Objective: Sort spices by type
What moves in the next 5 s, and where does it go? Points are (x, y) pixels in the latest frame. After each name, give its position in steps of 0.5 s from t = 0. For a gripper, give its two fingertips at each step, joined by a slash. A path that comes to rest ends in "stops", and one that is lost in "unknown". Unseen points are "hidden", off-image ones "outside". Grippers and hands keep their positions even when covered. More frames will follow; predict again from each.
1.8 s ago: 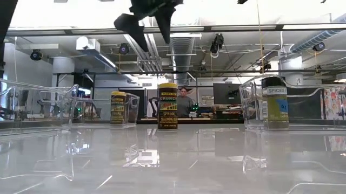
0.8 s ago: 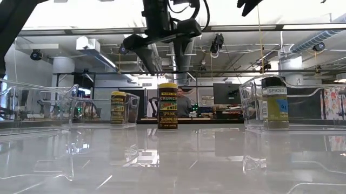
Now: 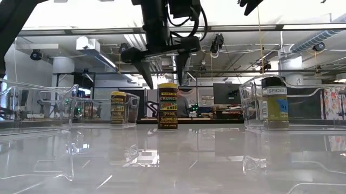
yellow-lidded seasoning jar: (168, 106) (163, 100) (159, 94) (155, 88) (132, 63) (109, 67) (102, 90) (101, 100) (102, 104) (102, 107) (103, 108)
robot's left gripper: (154, 89)/(180, 85) (156, 94)/(183, 90) (161, 97)/(180, 93) (149, 78)/(164, 76) (128, 55)/(139, 53) (106, 61)/(116, 61) (101, 85)/(111, 84) (97, 93)/(107, 93) (100, 98)/(110, 96) (99, 101)/(110, 100) (100, 102)/(112, 99)
robot's right gripper: (241, 7)/(245, 15) (241, 8)/(245, 15) (241, 7)/(245, 15) (240, 7)/(245, 15) (235, 5)/(242, 14) (232, 4)/(243, 15) (226, 2)/(238, 13) (223, 8)/(235, 18) stops

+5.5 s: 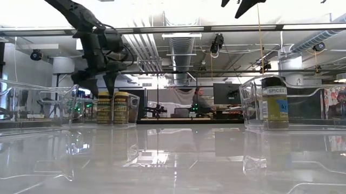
furikake jar with tan lid: (254, 106) (254, 106) (254, 106) (254, 106) (254, 106) (254, 106) (249, 96) (224, 73) (197, 64) (191, 78) (184, 92)
green-labelled spice jar with black lid: (275, 103) (275, 103) (275, 103) (275, 103) (275, 103) (275, 103) (275, 103) (275, 103) (276, 101) (277, 96) (278, 91)
clear plastic bin: (296, 106) (296, 106) (296, 106) (296, 106) (296, 106) (296, 106) (296, 106) (296, 106) (296, 105) (296, 101) (296, 97)
robot's left gripper: (99, 99)/(111, 96) (101, 79)/(112, 76) (108, 54)/(118, 49) (107, 50)/(115, 44) (106, 42)/(113, 33) (108, 41)/(116, 31) (108, 39)/(115, 29) (113, 33)/(119, 24) (109, 12)/outside (100, 21)/(104, 3) (104, 25)/(108, 10)
robot's right gripper: (222, 8)/(235, 18) (229, 17)/(243, 24) (243, 65)/(260, 63) (243, 80)/(262, 79) (247, 97)/(266, 95) (245, 103)/(265, 102) (248, 100)/(262, 99) (218, 65)/(230, 69) (181, 42)/(191, 51) (175, 50)/(181, 59) (176, 82)/(183, 86)

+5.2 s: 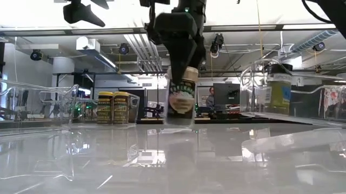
furikake jar with tan lid: (181, 97) (181, 85) (178, 61) (183, 43) (199, 47) (203, 59) (200, 76) (197, 93) (197, 101) stops
green-labelled spice jar with black lid: (279, 89) (286, 92) (291, 96) (292, 98) (294, 100) hidden hidden hidden hidden hidden hidden
clear plastic bin: (296, 95) (296, 96) (296, 99) (296, 102) (297, 104) (297, 102) (298, 98) (298, 93) (298, 93) (298, 106) (298, 106)
robot's right gripper: (177, 83)/(184, 87) (180, 83)/(186, 86) (182, 51)/(188, 59) (181, 6)/(187, 21) (198, 5)/(203, 19) (194, 55)/(199, 61) (197, 65)/(201, 70) (192, 78)/(198, 83) (189, 74)/(197, 80) (188, 15)/(200, 33) (245, 46)/(257, 50)

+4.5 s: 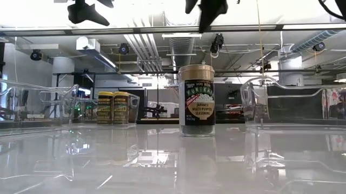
green-labelled spice jar with black lid: hidden hidden hidden (331, 102) (331, 102) (332, 102) (335, 102) (337, 102) (340, 102) (342, 102) (344, 102)
clear plastic bin: (298, 106) (298, 106) (295, 106) (287, 106) stops
robot's right gripper: (188, 15)/(200, 33) (245, 46)/(257, 50) (242, 91)/(259, 91) (239, 78)/(255, 80) (285, 78)/(296, 75) (313, 81)/(317, 76) (322, 80)/(326, 75) (331, 77)/(333, 74) (325, 74)/(329, 72) (319, 79)/(325, 77) (330, 85)/(334, 80)

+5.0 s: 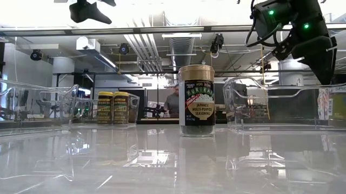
robot's left gripper: (111, 22)/(115, 7) (113, 18)/(115, 4) outside outside outside outside outside outside outside stops
robot's right gripper: (330, 85)/(334, 80) (318, 79)/(323, 76) (288, 65)/(297, 64) (241, 40)/(253, 39) (226, 32)/(239, 34) (226, 32)/(239, 35) (225, 32)/(238, 36) (226, 32)/(238, 36) (226, 32)/(238, 36) stops

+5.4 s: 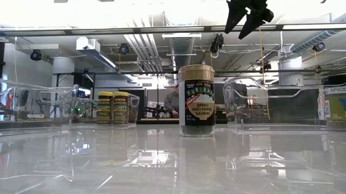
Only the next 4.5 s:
robot's right gripper: (226, 34)/(239, 39) (226, 34)/(239, 39) (227, 35)/(239, 40) (229, 41)/(242, 46) (225, 32)/(239, 39) (223, 32)/(240, 40) (210, 39)/(228, 47) (205, 41)/(223, 49) stops

